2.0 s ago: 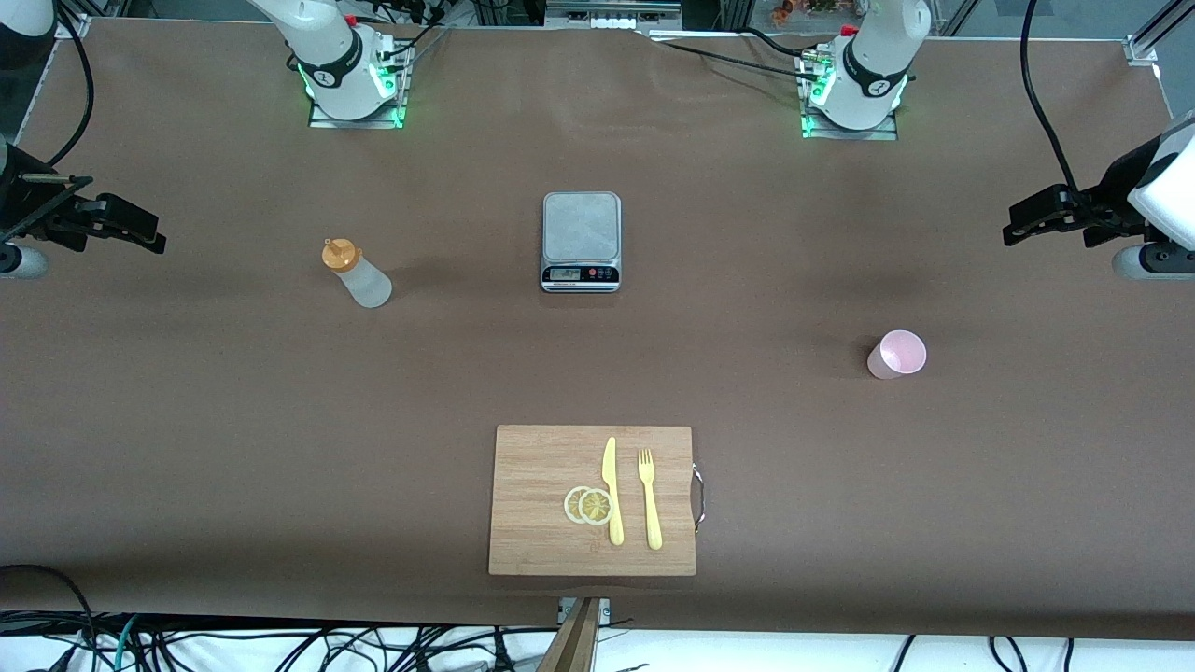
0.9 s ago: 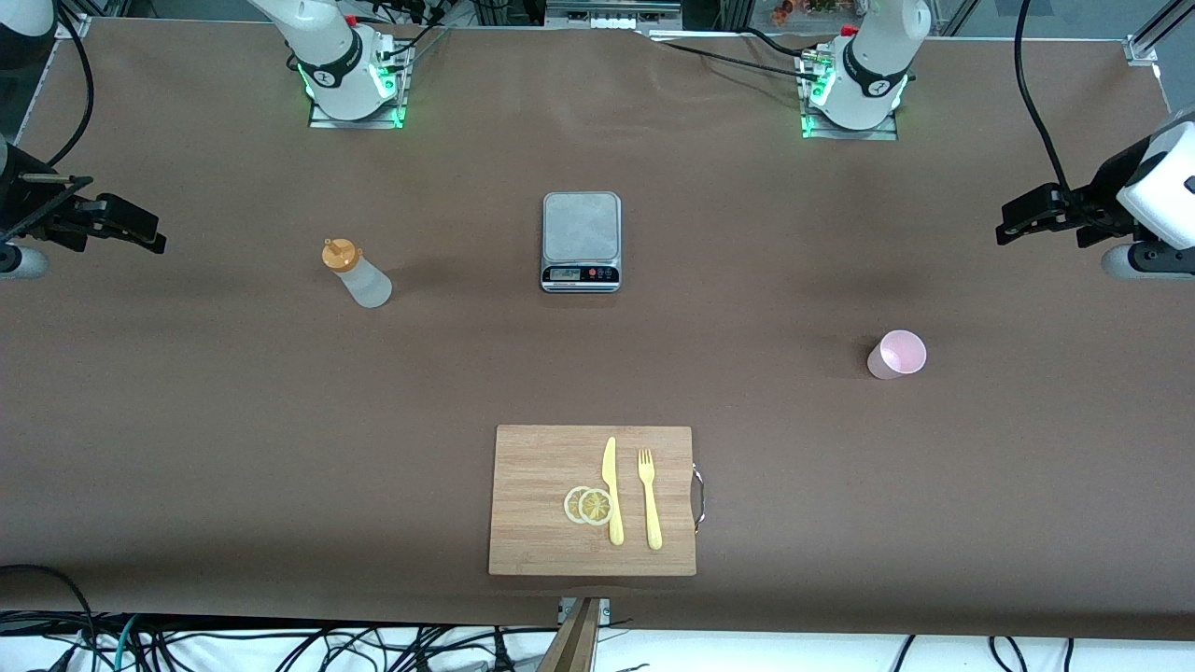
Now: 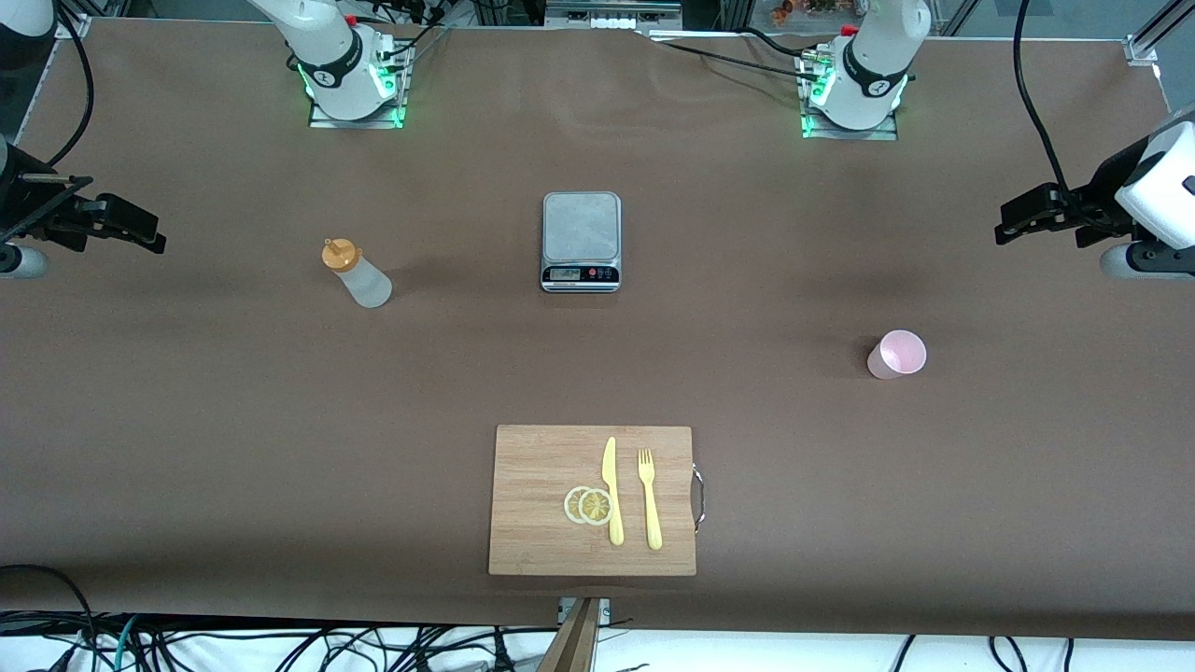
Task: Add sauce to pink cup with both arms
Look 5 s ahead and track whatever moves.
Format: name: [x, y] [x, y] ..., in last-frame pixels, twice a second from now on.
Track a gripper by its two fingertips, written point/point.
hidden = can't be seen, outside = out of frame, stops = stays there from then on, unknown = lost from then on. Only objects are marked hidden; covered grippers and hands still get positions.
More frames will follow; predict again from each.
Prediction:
pink cup: [896, 355] [896, 355] [896, 355] [896, 355] [896, 355] [896, 355] [896, 355] [899, 356] [838, 357] [697, 294] [603, 225]
robot's left gripper: [1001, 236]/[1075, 238] [999, 236]/[1074, 238] [990, 248]/[1062, 250] [957, 320]/[1017, 322] [922, 351]/[974, 355] [912, 355]/[959, 360] [907, 352]/[945, 355] [921, 355]/[924, 355] [866, 358]/[868, 358] [711, 290]/[713, 290] [624, 223]/[626, 223]

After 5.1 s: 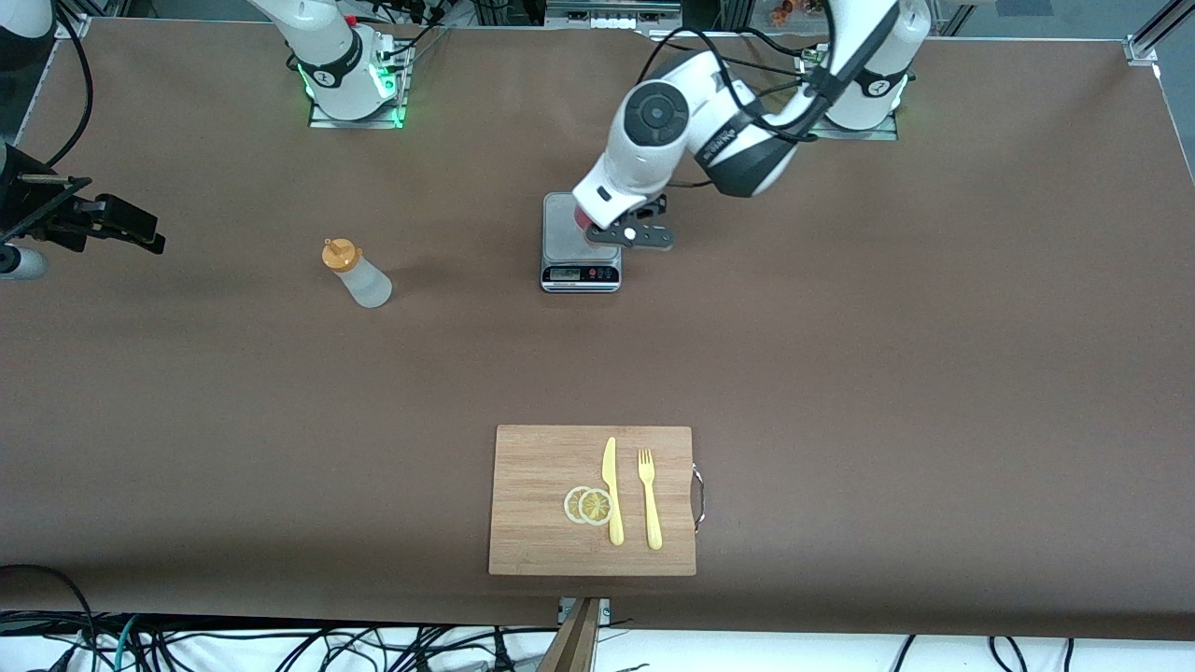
robot's left gripper: [616, 215]/[617, 216] [599, 198]/[601, 198] [603, 212]/[606, 212] [580, 217]/[616, 218] [598, 220]/[657, 217] [765, 276]/[830, 262] [981, 278]/[1054, 269] [1021, 274]/[1096, 274] [1012, 271]/[1088, 273] [1003, 270]/[1079, 273] [999, 269]/[1074, 273]
robot's right gripper: [85, 245]/[158, 247] [85, 245]/[158, 247] [85, 245]/[158, 247] [85, 245]/[158, 247] [85, 245]/[158, 247] [88, 247]/[160, 249] [91, 247]/[163, 249] [94, 248]/[166, 248] [161, 263]/[218, 236] [206, 273]/[231, 221] [254, 281]/[250, 226]

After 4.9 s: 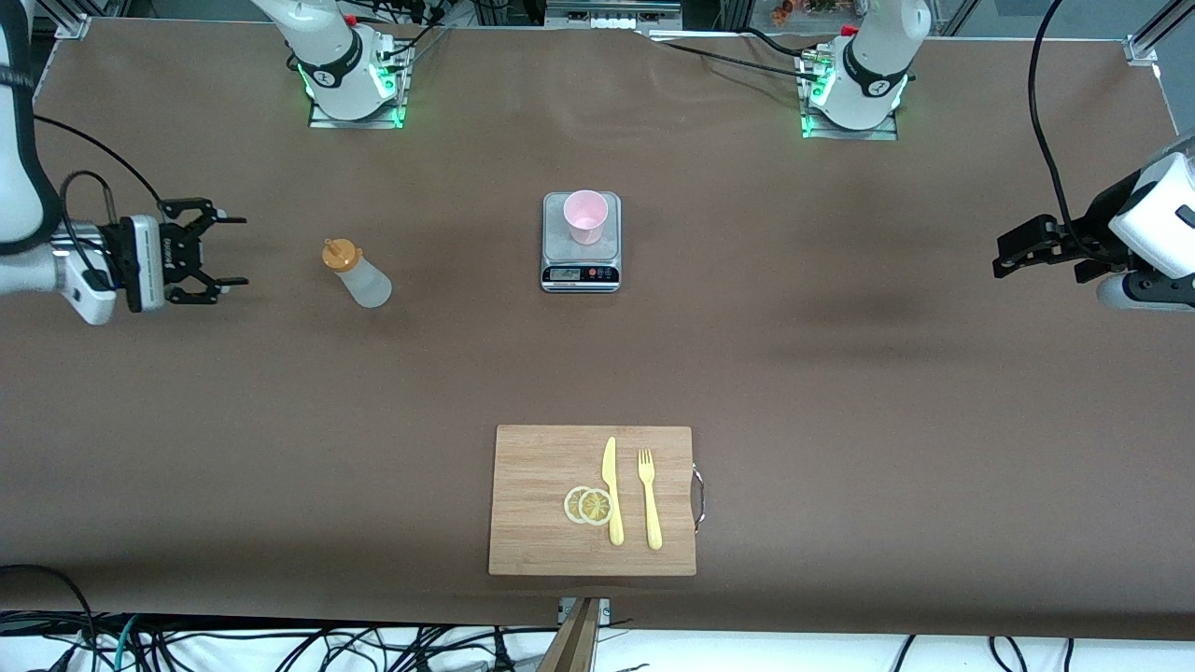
robot's right gripper: [243, 277]/[242, 221] [313, 298]/[302, 248] [335, 300]/[321, 255] [352, 299]/[339, 255] [357, 299]/[345, 254] [363, 297]/[350, 252] [369, 293]/[356, 250] [372, 285]/[363, 255] [368, 289]/[358, 260] stops

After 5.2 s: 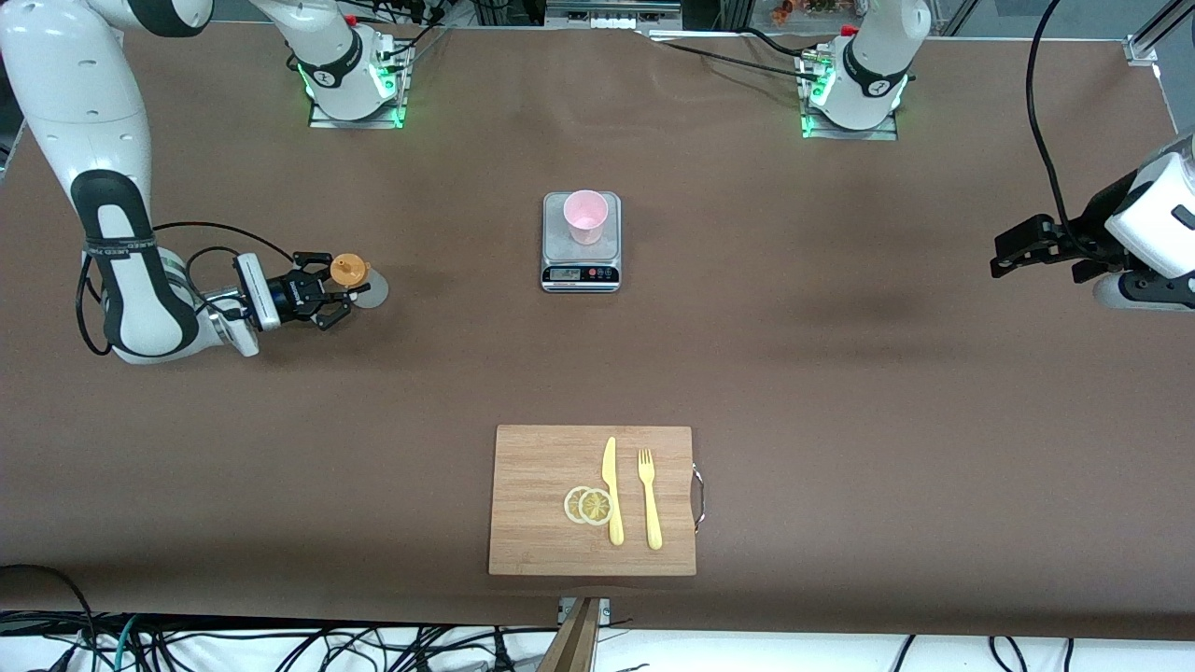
sauce bottle with orange cap: [358, 282] [355, 286] [370, 275] [389, 263] [422, 249] [454, 238] [481, 231] [502, 221] [510, 216] stops
robot's right gripper: [370, 284]/[363, 265] [365, 289]/[358, 270] [371, 287]/[363, 267] [397, 277]/[389, 257] [432, 266]/[425, 246] [459, 253]/[454, 232] [483, 240]/[479, 219] [502, 229]/[499, 209] stops

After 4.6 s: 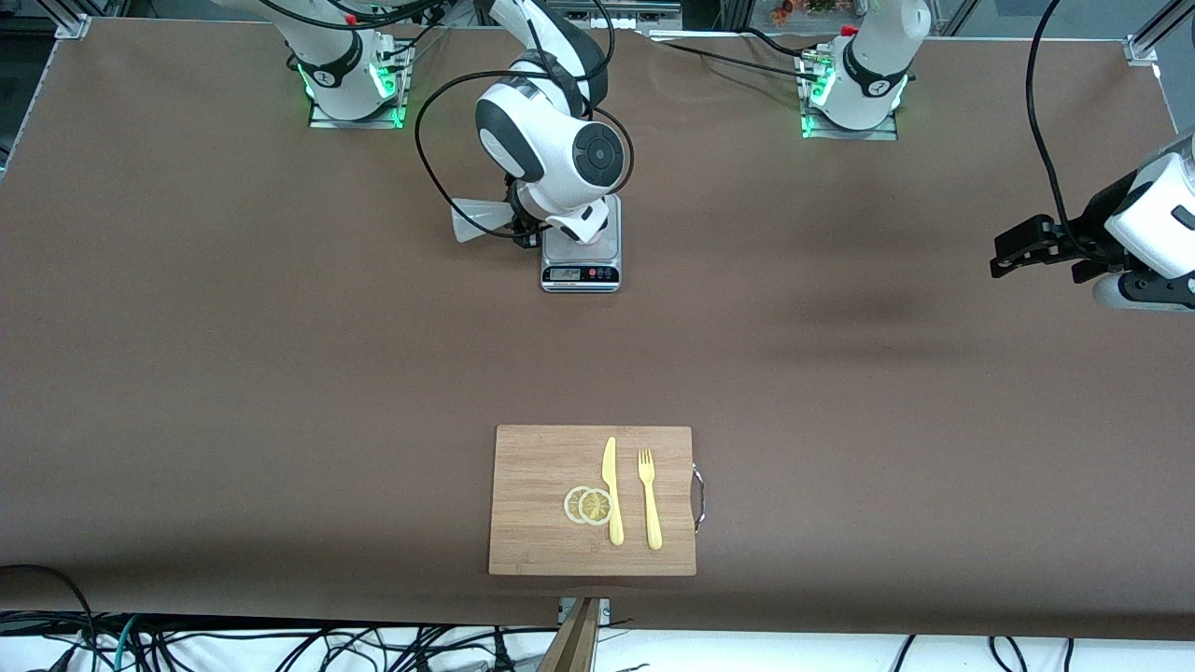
sauce bottle with orange cap: [513, 215] [511, 221] [508, 233] [497, 250] [460, 267] [404, 284] [376, 287] stops
robot's right gripper: [509, 226]/[506, 206] [508, 230]/[505, 210] [506, 244]/[503, 223] [516, 258]/[512, 237] [476, 287]/[469, 266] [417, 292]/[408, 273] [384, 288]/[376, 270] [383, 292]/[375, 274] [384, 294]/[378, 276] [372, 312]/[354, 267] [298, 320]/[278, 270]

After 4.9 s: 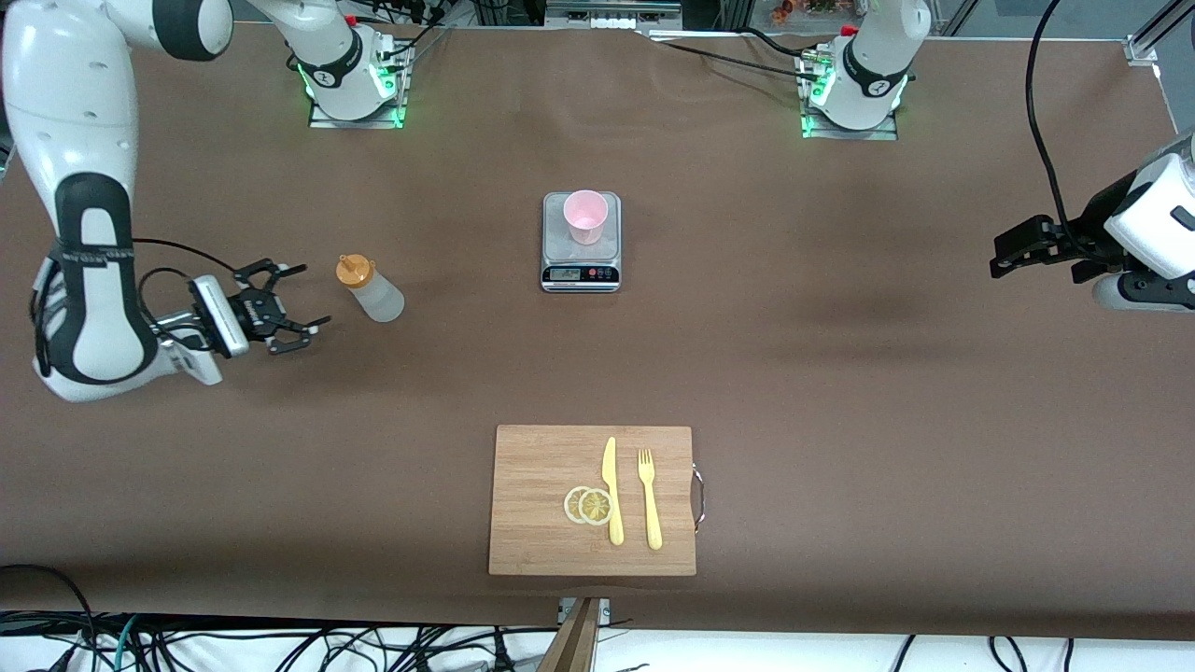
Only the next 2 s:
robot's right gripper: [329, 315]/[307, 268] [233, 316]/[230, 257] [220, 298]/[257, 252] [189, 268]/[253, 261] [142, 236]/[213, 246]

